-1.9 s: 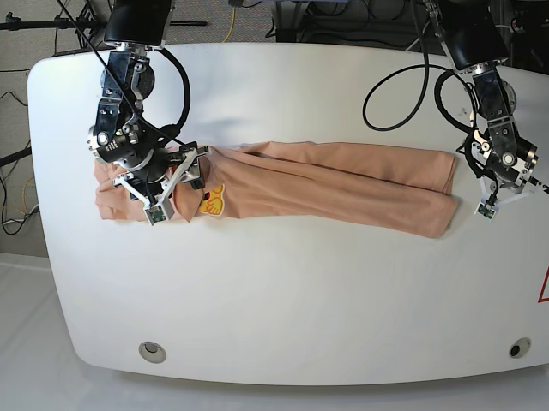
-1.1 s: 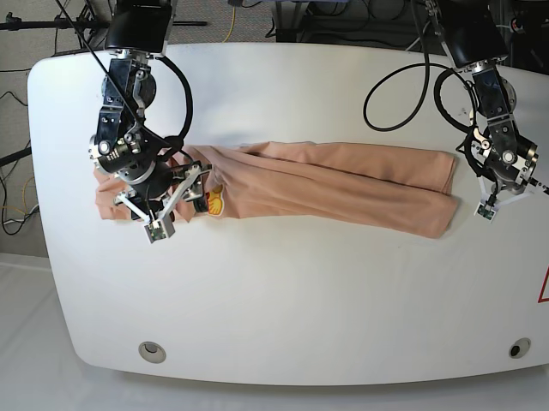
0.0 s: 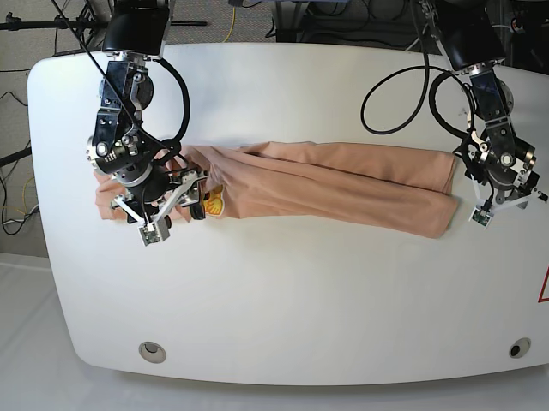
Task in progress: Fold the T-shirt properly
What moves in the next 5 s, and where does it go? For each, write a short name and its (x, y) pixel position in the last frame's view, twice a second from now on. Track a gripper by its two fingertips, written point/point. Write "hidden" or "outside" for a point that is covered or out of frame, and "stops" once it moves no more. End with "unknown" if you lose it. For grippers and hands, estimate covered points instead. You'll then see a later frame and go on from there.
robot's left gripper: (506, 195)/(486, 183) (490, 205)/(462, 191) (507, 191)/(482, 187) (504, 174)/(478, 172) (498, 179)/(474, 178) (482, 190)/(458, 193) (476, 182)/(454, 184) (496, 189)/(470, 186) (493, 181)/(467, 176) (489, 190)/(464, 188) (486, 192)/(461, 190)
robot's right gripper: (199, 219)/(170, 226) (201, 208)/(173, 214) (203, 194)/(176, 200) (204, 185)/(178, 191) (212, 183)/(186, 189) (210, 182)/(184, 188) (208, 182)/(182, 188) (209, 184)/(182, 189) (210, 182)/(183, 188) (209, 184)/(183, 190) (213, 178)/(186, 185)

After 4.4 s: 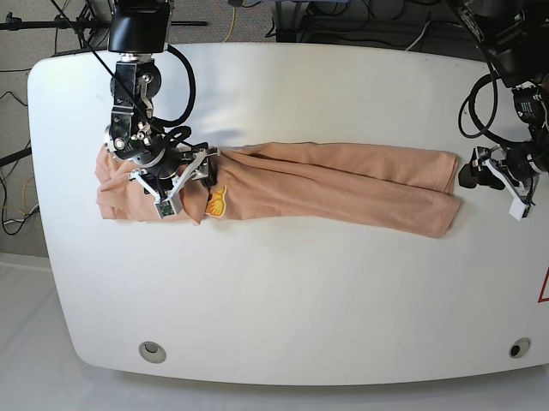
robot's left gripper: (490, 188)/(464, 185) (485, 190)/(461, 188) (482, 200)/(458, 199) (470, 203)/(446, 203) (468, 192)/(445, 192) (464, 197)/(441, 197) (453, 198)/(437, 198) (454, 198)/(435, 198) (448, 202)/(428, 201) (437, 199)/(429, 198) (440, 198)/(439, 198)
robot's right gripper: (209, 184)/(183, 190) (212, 178)/(186, 184) (215, 181)/(186, 190) (213, 177)/(185, 185) (209, 174)/(182, 182) stops

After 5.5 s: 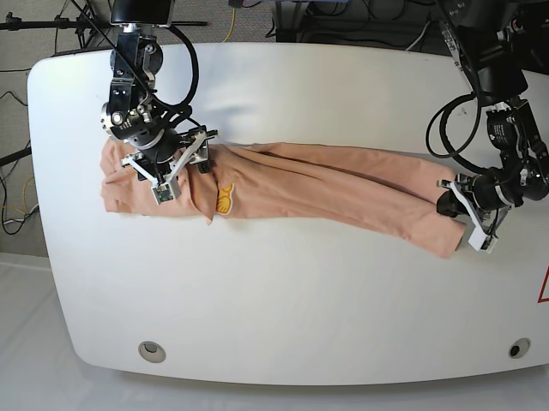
peach T-shirt: (281, 187) (268, 186) (251, 184) (235, 183) (225, 182) stops
robot's left gripper: (441, 214)/(440, 213) (404, 228)/(402, 227) (364, 232)/(362, 232) (313, 220)/(311, 219) (277, 210)/(276, 208) (272, 199)/(271, 198) (270, 196)/(269, 195) (261, 205)/(242, 188) (259, 219)/(232, 192) (265, 251)/(243, 228) (296, 231)/(270, 211)

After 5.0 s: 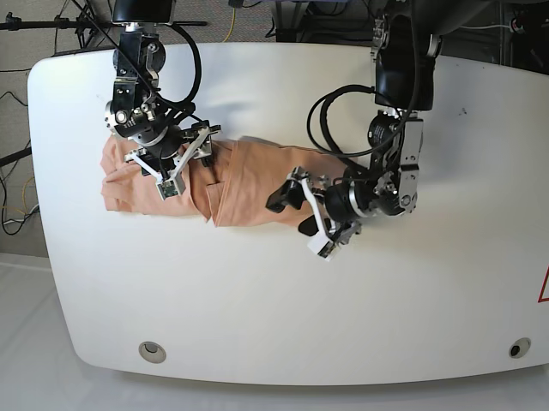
peach T-shirt: (226, 182) (219, 178) stops
robot's left gripper: (296, 231)/(270, 211) (302, 203)/(279, 179) (294, 210)/(273, 179) (307, 215)/(285, 185) (320, 230)/(295, 203) (304, 208)/(280, 180) (318, 201)/(296, 172) (319, 212)/(295, 182) (315, 195)/(298, 175) (323, 202)/(300, 175) (325, 199)/(303, 173)
robot's right gripper: (209, 165)/(182, 172) (206, 169)/(178, 176) (206, 169)/(178, 176) (186, 182)/(157, 186) (120, 196)/(90, 190) (146, 188)/(115, 183) (139, 183)/(112, 175) (124, 185)/(101, 173) (117, 188)/(90, 177) (109, 192)/(83, 181) (127, 195)/(102, 185)

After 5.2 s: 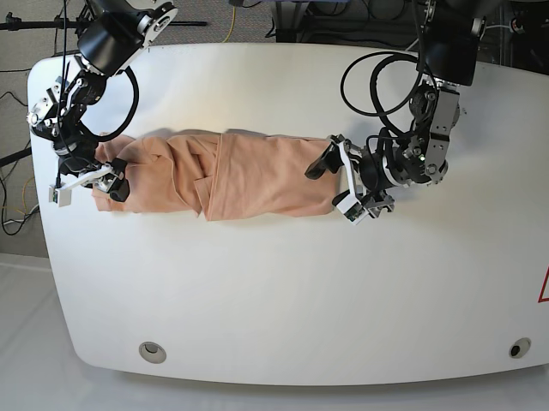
peach T-shirt: (217, 175) (217, 175) (217, 174) (219, 174) (222, 174) (226, 168) (231, 162) (238, 160) (244, 160) (251, 159) (273, 160)
robot's left gripper: (331, 201)/(309, 177) (336, 200)/(313, 176) (345, 202)/(321, 178) (340, 194)/(318, 170) (344, 192)/(321, 168) (346, 191)/(324, 167) (332, 187)/(310, 162) (325, 186)/(303, 161) stops
robot's right gripper: (124, 199)/(100, 188) (135, 192)/(113, 180) (130, 191)/(109, 178) (127, 181)/(124, 179) (135, 184)/(133, 183) (141, 168)/(138, 168) (163, 161)/(161, 161) (229, 167)/(226, 168) (221, 178)/(220, 178) (241, 174)/(239, 175) (299, 171)/(297, 172)

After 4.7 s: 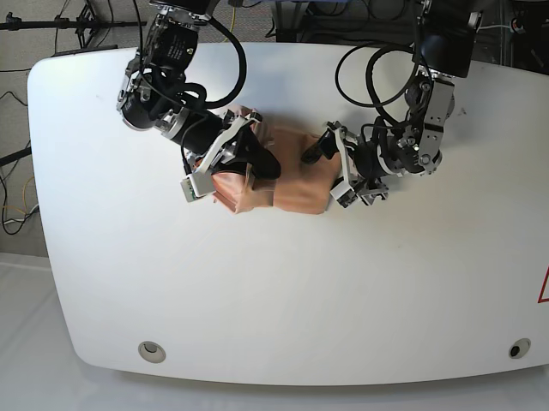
peach T-shirt: (269, 161) (275, 160) (281, 159) (289, 158) (292, 159) (299, 158) (307, 158) (315, 158) (324, 158) (335, 157) (338, 154)
robot's left gripper: (328, 186)/(307, 161) (327, 185)/(306, 160) (326, 183)/(305, 158) (324, 184)/(303, 158) (328, 185)/(306, 160) (330, 186)/(309, 160) (362, 206)/(339, 178) (355, 195)/(333, 168) (353, 198)/(331, 171) (428, 252)/(397, 227) (405, 240)/(374, 213)
robot's right gripper: (271, 176)/(269, 177) (308, 173)/(306, 174) (310, 169)/(308, 170) (343, 154)/(341, 156) (353, 151)/(342, 159) (355, 156)/(345, 164) (387, 153)/(377, 164) (396, 137)/(379, 158) (387, 150)/(370, 168) (397, 148)/(379, 172) (389, 141)/(371, 164)

